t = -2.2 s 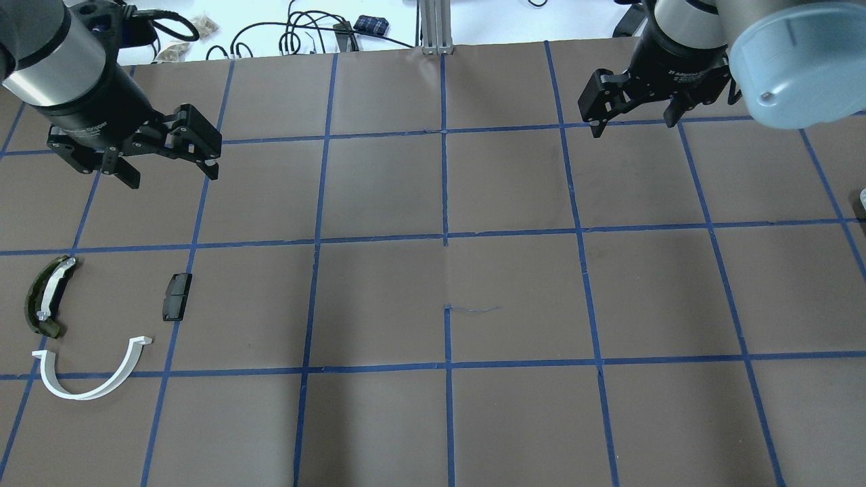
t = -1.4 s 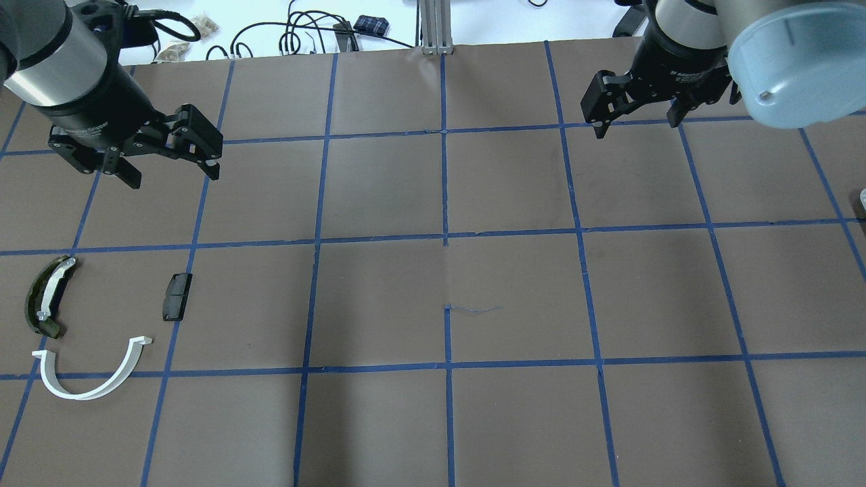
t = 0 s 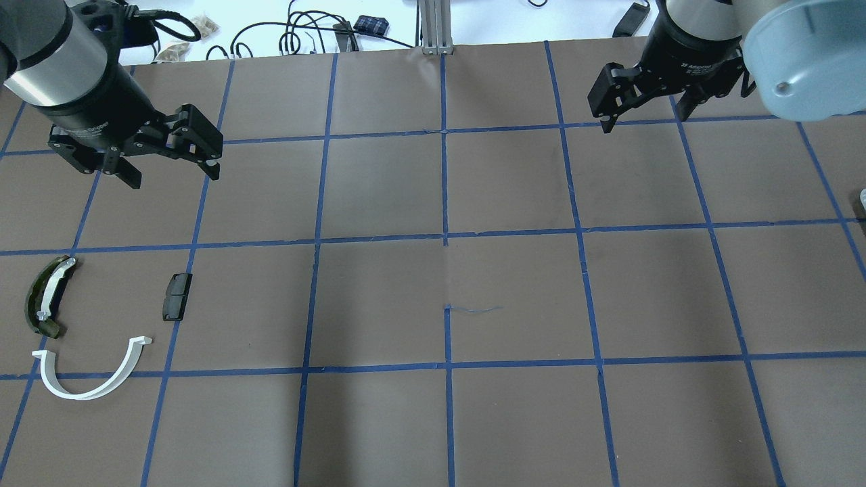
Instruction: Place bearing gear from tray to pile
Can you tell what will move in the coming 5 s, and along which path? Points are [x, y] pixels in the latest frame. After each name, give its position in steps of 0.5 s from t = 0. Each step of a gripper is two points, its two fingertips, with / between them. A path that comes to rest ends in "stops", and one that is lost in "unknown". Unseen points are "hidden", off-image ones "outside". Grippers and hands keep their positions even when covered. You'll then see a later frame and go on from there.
robot's right gripper: [607, 129]/[677, 118] [612, 150]/[683, 140] [601, 144]/[669, 135] [604, 132]/[667, 125] [695, 96]/[754, 79] outside outside outside outside outside outside

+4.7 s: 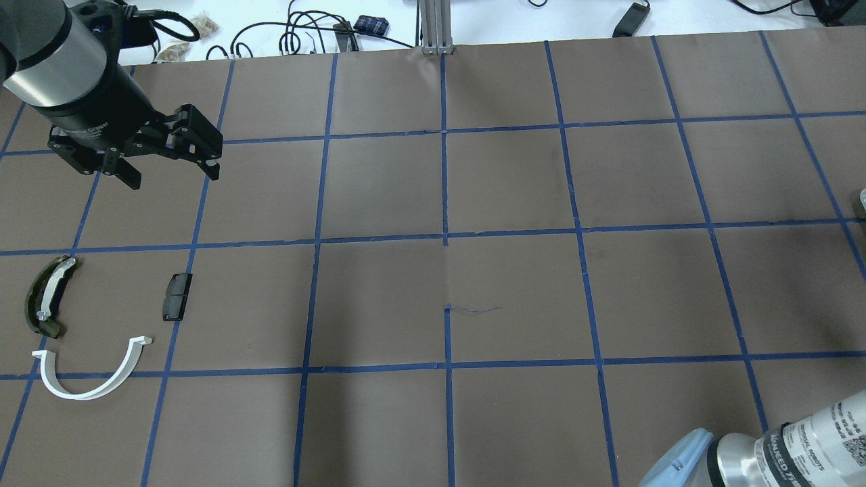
small black bearing gear: hidden hidden hidden hidden [790, 161] [689, 149] [575, 167] [483, 193] [450, 211] [444, 215] [444, 215]
robot's left gripper: [146, 185]/[218, 176] [147, 185]/[218, 176] [147, 185]/[218, 176] [147, 185]/[218, 176] [147, 185]/[218, 176] [147, 185]/[218, 176] [148, 194]/[218, 185] [149, 201]/[218, 192] [151, 197]/[220, 188] [171, 198]/[236, 188] [268, 179]/[321, 168]
robot's right gripper: outside outside outside outside [805, 165]/[810, 154] [685, 147]/[694, 139] [578, 167]/[589, 162] [478, 193]/[491, 191] [446, 208]/[469, 206] [501, 174]/[548, 159] [696, 142]/[746, 117]

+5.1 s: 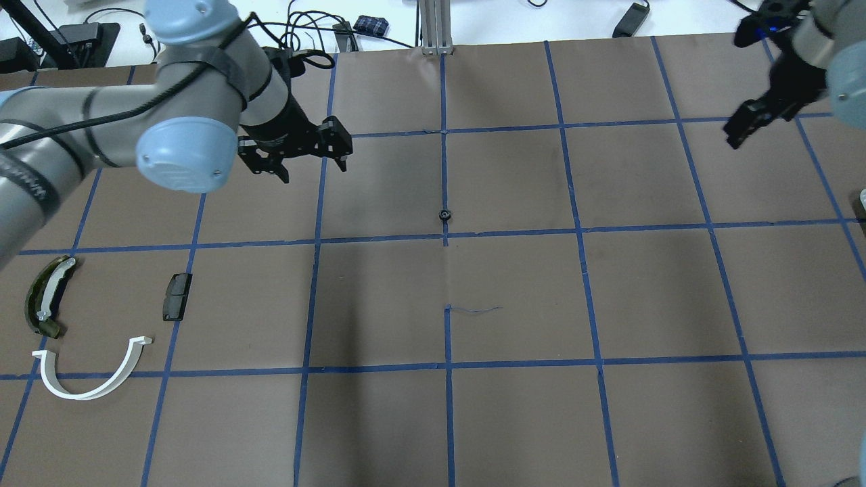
small black bearing gear: [444, 215] [444, 215] [444, 215] [444, 215] [444, 215] [442, 213] [438, 206] [416, 198] [270, 206] [163, 245] [141, 276]
robot's left gripper: [288, 179]/[340, 168] [371, 181]/[419, 171] [420, 196]/[464, 187] [426, 209]/[469, 202] [426, 216]/[462, 212] [434, 221]/[454, 218] [435, 215]/[450, 213] [383, 198]/[398, 198] [256, 209]/[272, 210] [150, 255]/[164, 257] [103, 302]/[117, 304]
robot's right gripper: [733, 143]/[784, 118] outside outside outside outside outside outside outside outside outside [748, 122]/[760, 115]

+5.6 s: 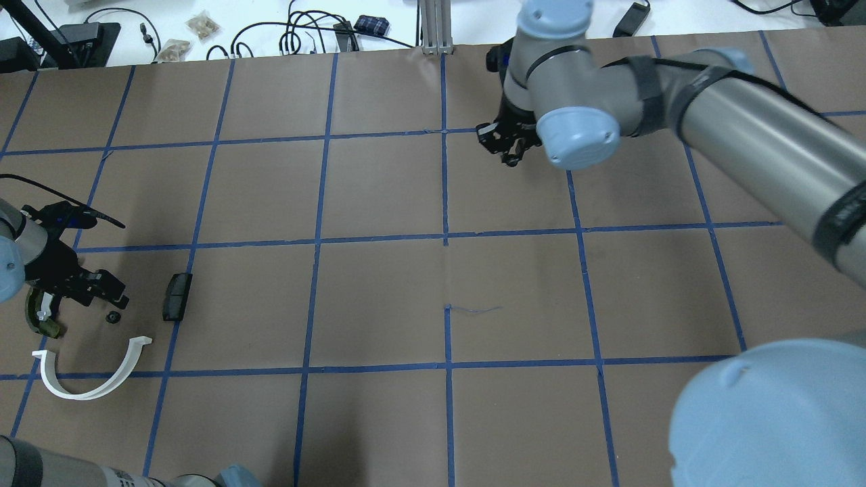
small black bearing gear: [510, 160] [476, 194] [444, 226] stops
robot's left gripper: [98, 305]/[125, 307] [99, 250]/[142, 255] [170, 216]/[214, 223] [253, 206]/[298, 209] [342, 200]/[389, 196] [413, 205]/[459, 199] [434, 220]/[479, 215] [429, 226]/[473, 223] [429, 231]/[463, 229] [436, 228]/[456, 227] [439, 226]/[452, 226]
robot's right gripper: [507, 158]/[520, 156] [454, 204]/[465, 202] [435, 216]/[458, 214] [452, 171]/[502, 165] [559, 126]/[618, 123] [598, 119]/[664, 118] [601, 112]/[668, 112] [599, 113]/[665, 113] stops

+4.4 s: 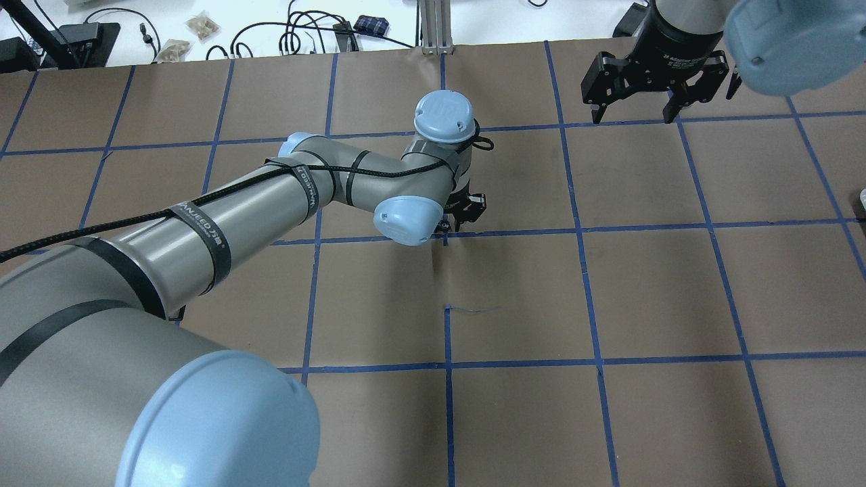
small black bearing gear: [444, 226] [443, 225] [420, 216] [355, 204] [272, 215] [192, 251] [134, 291] [117, 316] [121, 318] stops
robot's left gripper: [436, 229]/[456, 228] [438, 227]/[454, 226] [428, 222]/[439, 221] [348, 203]/[360, 202] [249, 219]/[261, 219] [176, 259]/[189, 260] [126, 300]/[138, 301] [115, 319]/[127, 319] [118, 320]/[130, 320] [117, 316]/[129, 317] [103, 309]/[135, 309]

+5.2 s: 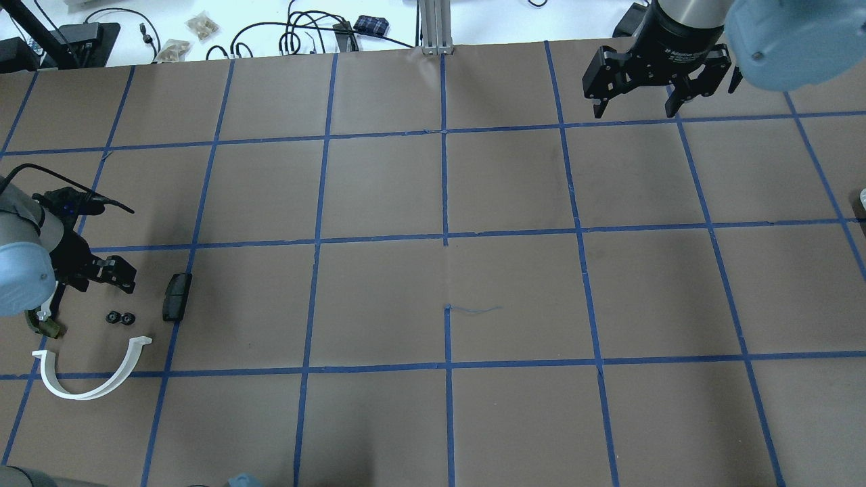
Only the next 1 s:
robot's left gripper: [92, 289]/[134, 290] [140, 222]/[187, 223] [212, 169]/[272, 165]

